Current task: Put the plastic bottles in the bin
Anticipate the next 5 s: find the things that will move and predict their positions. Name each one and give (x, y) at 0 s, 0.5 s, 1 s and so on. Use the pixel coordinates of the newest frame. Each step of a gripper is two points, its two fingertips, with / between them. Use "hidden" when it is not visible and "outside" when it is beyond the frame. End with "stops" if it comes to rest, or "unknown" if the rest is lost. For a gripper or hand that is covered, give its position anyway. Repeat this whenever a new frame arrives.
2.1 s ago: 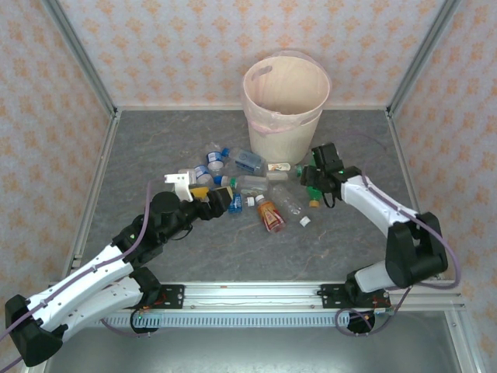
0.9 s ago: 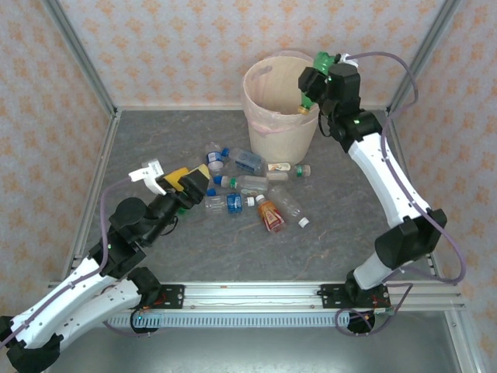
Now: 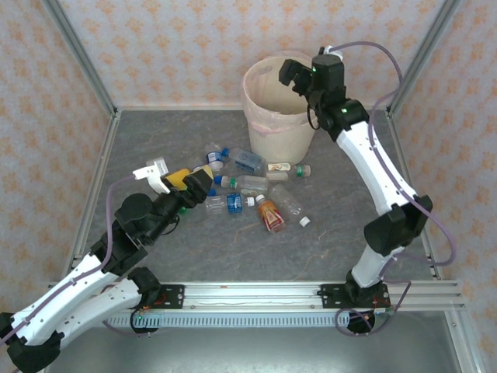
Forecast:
clear bottle with cream label: (287, 172) (287, 172) (287, 172) (287, 172) (287, 172) (287, 172) (296, 173) (318, 177) (329, 179) stops
robot's left gripper: (188, 170)/(208, 167) (191, 170)/(212, 168) (193, 171)/(214, 168) (193, 171)/(215, 169) (193, 172)/(214, 169) (193, 172)/(214, 170) (193, 172)/(215, 170) (198, 173)/(220, 171) (208, 175)/(229, 175) (221, 181)/(241, 184) (219, 181)/(240, 184)
robot's right gripper: (289, 67)/(317, 80) (312, 115)/(338, 129) (307, 144)/(324, 160) (296, 162)/(308, 179) (288, 169)/(298, 185) (283, 164)/(293, 180) (284, 168)/(293, 182) (312, 172)/(320, 187) (332, 170)/(346, 190) (325, 164)/(341, 181) (324, 172)/(343, 183)

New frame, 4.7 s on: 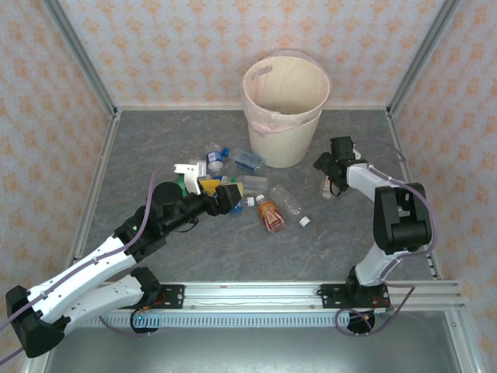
clear bottle with cream label: (330, 180) (330, 180) (332, 176) (337, 165) (342, 155) (355, 107) (322, 72) (294, 96) hidden hidden hidden
robot's left gripper: (220, 181)/(241, 184) (219, 181)/(240, 184) (219, 181)/(240, 184) (219, 181)/(240, 184) (212, 178)/(233, 180) (187, 173)/(208, 170) (184, 174)/(205, 169) (185, 175)/(207, 172) (187, 176)/(210, 172) (190, 181)/(214, 175) (179, 181)/(206, 173)
robot's right gripper: (322, 165)/(340, 179) (323, 174)/(342, 183) (322, 176)/(341, 184) (324, 178)/(339, 183) (335, 152)/(349, 159) (351, 105)/(365, 115) (315, 72)/(329, 80) (293, 73)/(311, 81) (291, 69)/(319, 82) (301, 106)/(329, 115) (297, 150)/(322, 155)

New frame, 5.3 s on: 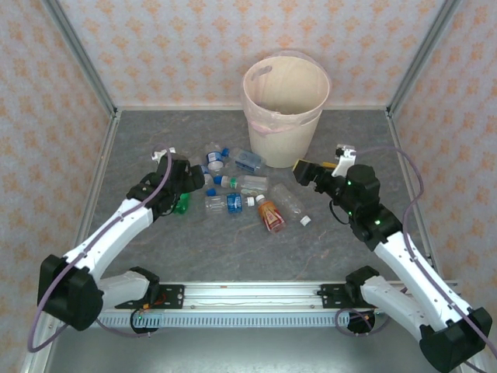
green bottle with yellow cap: (182, 193) (181, 192) (181, 192) (180, 191) (184, 161) (216, 112) (252, 84) (276, 84) (281, 109) stops
robot's left gripper: (167, 180)/(195, 173) (164, 192)/(188, 188) (170, 201)/(189, 200) (171, 197)/(186, 196) (173, 170)/(189, 167) (211, 124)/(228, 122) (251, 86)/(269, 85) (267, 84)/(285, 84) (262, 81)/(293, 81) (253, 97)/(285, 99) (222, 154)/(250, 155)
robot's right gripper: (298, 161)/(322, 164) (303, 165)/(325, 167) (303, 167)/(326, 168) (303, 167)/(326, 169) (304, 168)/(327, 170) (306, 169)/(328, 171) (308, 170)/(330, 172) (311, 170)/(334, 172) (312, 171)/(334, 174) (307, 176)/(330, 180) (299, 192)/(323, 197)

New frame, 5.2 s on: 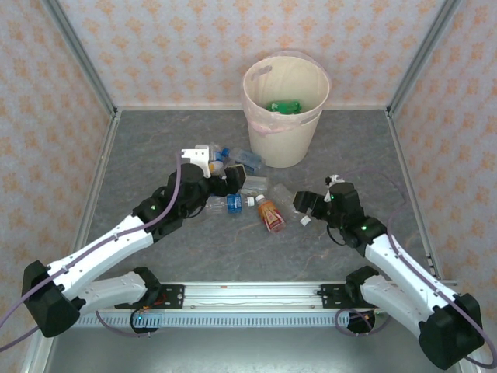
clear bottle with white cap: (290, 204) (290, 204) (290, 203) (291, 202) (292, 201) (294, 198) (299, 183) (297, 136) (295, 89) hidden hidden
robot's left gripper: (213, 165)/(241, 166) (213, 166)/(240, 167) (216, 167)/(243, 168) (217, 167)/(243, 168) (217, 167)/(243, 167) (216, 167)/(242, 166) (212, 165)/(237, 164) (207, 166)/(232, 166) (202, 168)/(226, 167) (196, 171)/(220, 170) (193, 173)/(217, 170)
robot's right gripper: (298, 197)/(320, 202) (293, 205)/(313, 211) (283, 210)/(305, 213) (280, 206)/(304, 209) (283, 205)/(304, 209) (287, 200)/(301, 203) (293, 187)/(308, 190) (302, 127)/(319, 132) (287, 86)/(307, 92) (279, 66)/(310, 76) (269, 77)/(302, 81)

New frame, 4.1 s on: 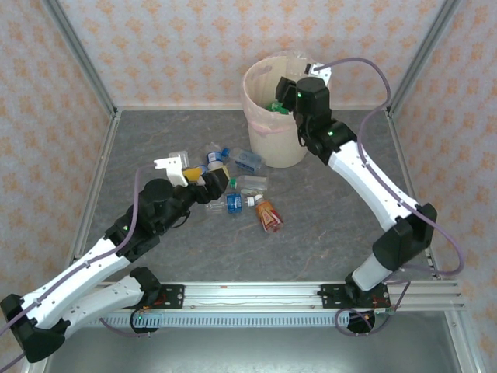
clear bottle with green neck band: (247, 184) (247, 184) (247, 184) (247, 184) (247, 184) (247, 184) (247, 184) (253, 186) (264, 191) (268, 194) (269, 193)
robot's left gripper: (200, 169)/(224, 168) (195, 171)/(219, 170) (191, 173)/(215, 169) (169, 177)/(191, 169) (170, 178)/(192, 170) (173, 179)/(196, 171) (177, 181)/(200, 174) (177, 181)/(201, 174) (178, 181)/(202, 174) (183, 182)/(206, 176) (183, 182)/(207, 176)
robot's right gripper: (287, 81)/(306, 87) (279, 67)/(309, 77) (263, 84)/(296, 85) (236, 127)/(264, 117) (234, 161)/(252, 149) (239, 178)/(256, 165) (242, 182)/(259, 170) (249, 185)/(264, 176) (268, 195)/(285, 187) (276, 191)/(296, 185) (266, 188)/(285, 182)

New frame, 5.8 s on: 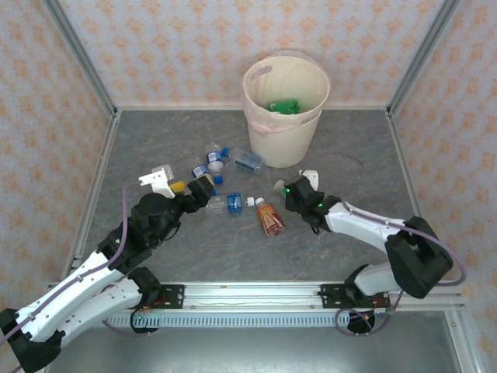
clear bottle with green neck band: (294, 200) (296, 201) (298, 202) (301, 202) (304, 203) (306, 203) (311, 194) (317, 157) (315, 90) (297, 68) (296, 95)
robot's left gripper: (183, 182)/(207, 176) (186, 183)/(209, 177) (195, 186)/(219, 182) (198, 185)/(221, 182) (208, 185)/(230, 185) (227, 196)/(250, 200) (227, 194)/(250, 197) (212, 184)/(235, 184) (210, 183)/(233, 183) stops
robot's right gripper: (293, 196)/(312, 197) (295, 194)/(319, 197) (290, 194)/(315, 196) (296, 198)/(316, 202) (299, 200)/(321, 206) (299, 207)/(319, 212) (302, 205)/(318, 210) (310, 161)/(325, 167) (303, 93)/(320, 100) (284, 62)/(306, 70) (280, 67)/(309, 77)

